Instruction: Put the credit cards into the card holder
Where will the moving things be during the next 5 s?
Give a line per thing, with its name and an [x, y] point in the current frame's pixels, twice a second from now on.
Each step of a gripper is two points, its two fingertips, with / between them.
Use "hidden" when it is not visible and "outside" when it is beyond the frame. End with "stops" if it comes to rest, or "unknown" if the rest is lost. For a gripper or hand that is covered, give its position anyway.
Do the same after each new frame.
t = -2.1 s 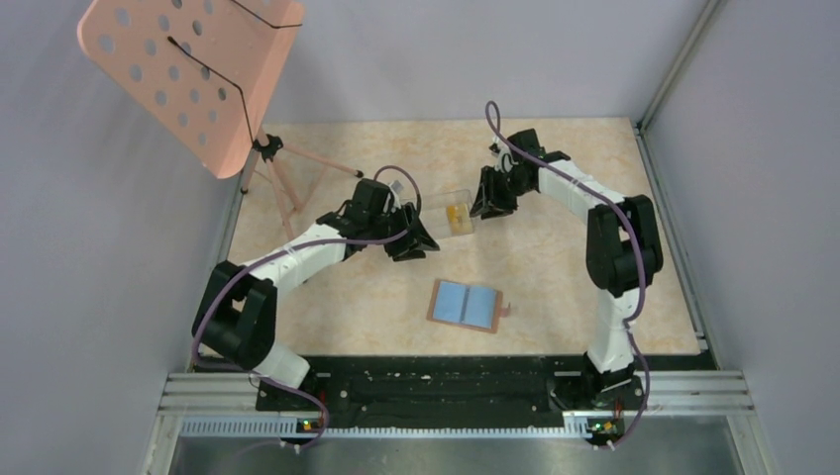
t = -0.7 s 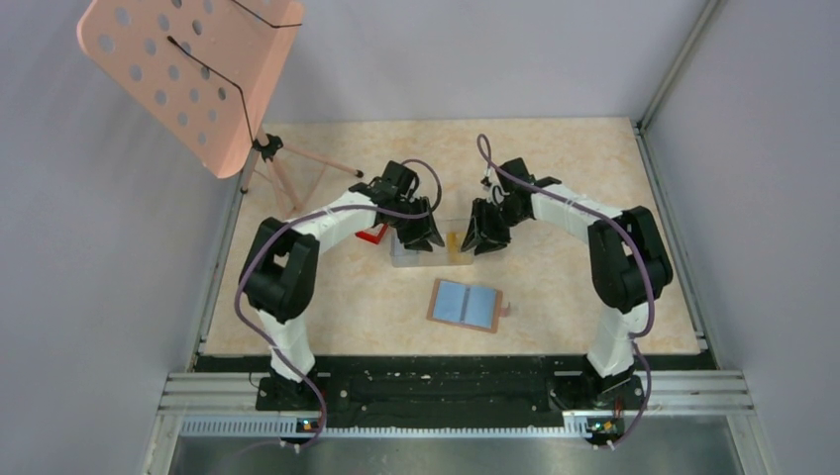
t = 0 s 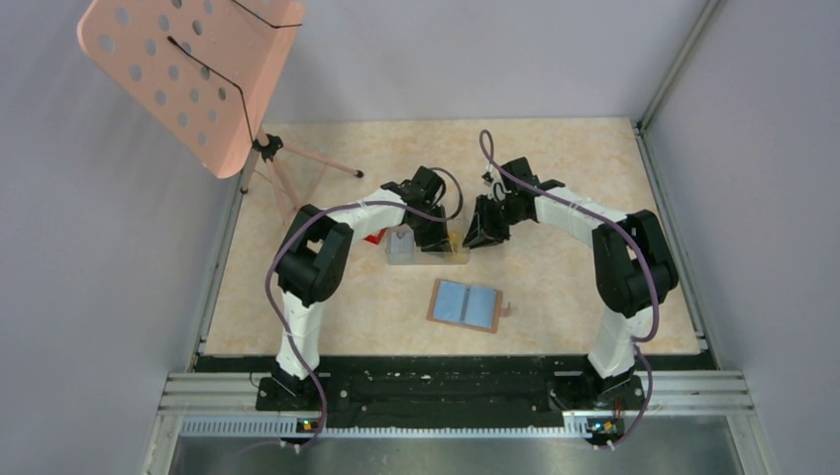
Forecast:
gold credit card: [453, 244] [455, 246] [456, 248] [456, 249] [456, 250] [455, 250] [454, 245] [449, 250] [460, 288] [462, 300] [457, 305]
robot's left gripper: [445, 255]/[451, 254] [446, 256]/[446, 256] [446, 256]/[450, 256] [445, 257]/[449, 258] [450, 251]/[454, 251] [460, 250]/[461, 249] [446, 238]/[446, 238] [444, 268]/[444, 268] [459, 304]/[459, 304] [462, 306]/[462, 306] [453, 312]/[453, 312]
robot's right gripper: [463, 245]/[468, 247] [467, 249]/[469, 249] [467, 249]/[469, 249] [467, 249]/[469, 250] [467, 249]/[469, 250] [466, 250]/[467, 251] [462, 246]/[472, 248] [468, 240]/[483, 244] [487, 287]/[491, 288] [490, 302]/[490, 303] [491, 309]/[492, 309]

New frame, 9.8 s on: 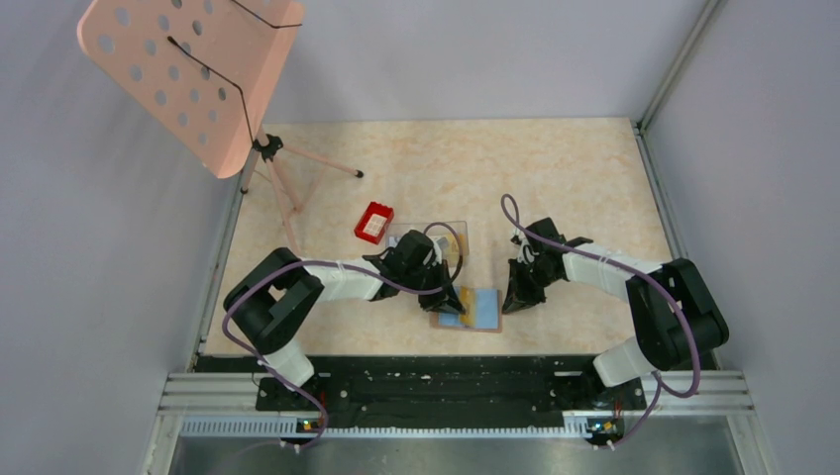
robot's left gripper: [465, 312]/[465, 312] [466, 314]/[466, 314] [464, 314]/[464, 314] [465, 313]/[465, 313] [469, 315]/[469, 315] [464, 320]/[477, 320] [461, 320]/[475, 320] [471, 320]/[485, 321] [463, 293]/[480, 294] [424, 285]/[441, 281] [405, 281]/[422, 275]
robot's right gripper: [503, 311]/[503, 311] [503, 311]/[503, 311] [503, 311]/[503, 311] [503, 311]/[503, 311] [502, 311]/[502, 311] [498, 313]/[498, 313] [497, 314]/[497, 314] [501, 314]/[501, 314] [480, 272]/[491, 273] [461, 236]/[471, 237] [474, 244]/[474, 244]

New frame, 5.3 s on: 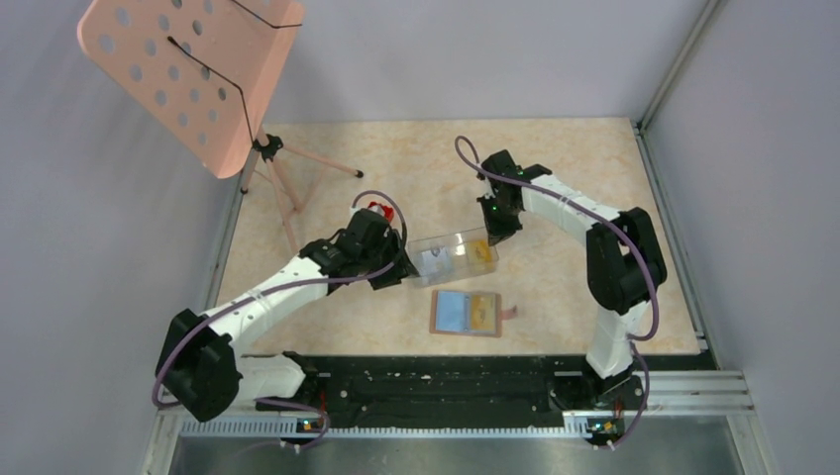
robot's left gripper: [401, 280]/[417, 273] [404, 280]/[418, 274] [413, 278]/[423, 273] [418, 275]/[421, 273] stops
robot's right gripper: [491, 243]/[491, 243] [484, 237]/[505, 233] [458, 246]/[469, 245] [452, 265]/[463, 264] [441, 266]/[453, 264] [429, 269]/[435, 270] [440, 266]/[452, 265] [435, 268]/[443, 267] stops

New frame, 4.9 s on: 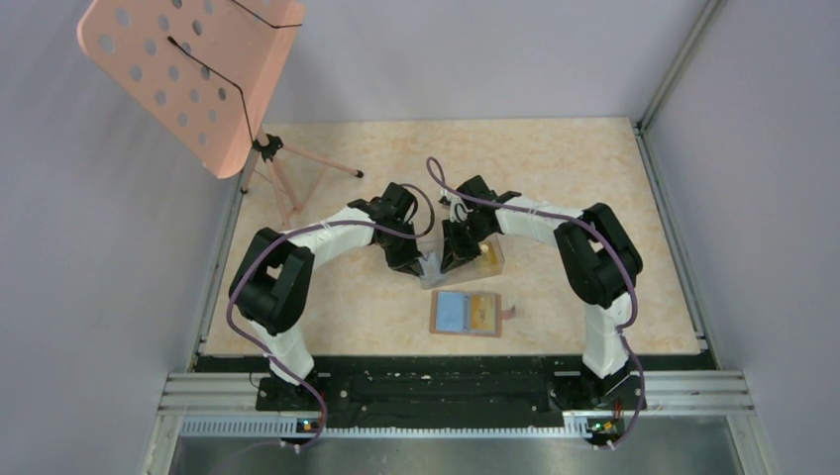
gold credit card: [487, 253] [491, 255] [494, 256] [491, 260] [488, 264] [487, 269] [487, 270] [488, 270] [488, 270] [489, 267] [482, 259]
robot's right gripper: [440, 271]/[440, 271] [427, 268]/[429, 268] [426, 271]/[433, 271] [426, 271]/[437, 271] [420, 267]/[433, 268] [420, 267]/[433, 268] [427, 273]/[435, 273] [425, 275]/[437, 276] [429, 275]/[437, 276] [430, 274]/[431, 274] [437, 261]/[437, 261]

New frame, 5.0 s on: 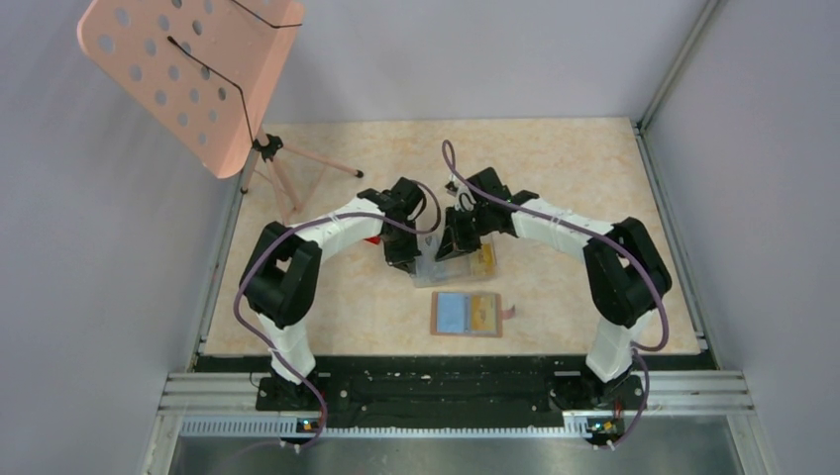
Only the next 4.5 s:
clear plastic box: [454, 261] [444, 254] [436, 249] stops
gold credit card: [482, 258] [470, 251] [459, 246] [453, 243] stops
silver credit card: [429, 249] [443, 256] [459, 270] [475, 296] [479, 311] [475, 314] [477, 312] [479, 310] [475, 315] [473, 315]
robot's left gripper: [412, 271]/[412, 271] [390, 263]/[391, 263] [382, 260]/[401, 254] [421, 314]/[429, 313] [435, 316]/[435, 316] stops
robot's right gripper: [437, 258]/[437, 258] [454, 237]/[455, 237] [467, 262]/[467, 262] [480, 301]/[480, 301] [482, 314]/[482, 314] [480, 316]/[480, 316] [484, 310]/[484, 310] [483, 313]/[483, 313] [481, 319]/[482, 319] [480, 320]/[480, 320]

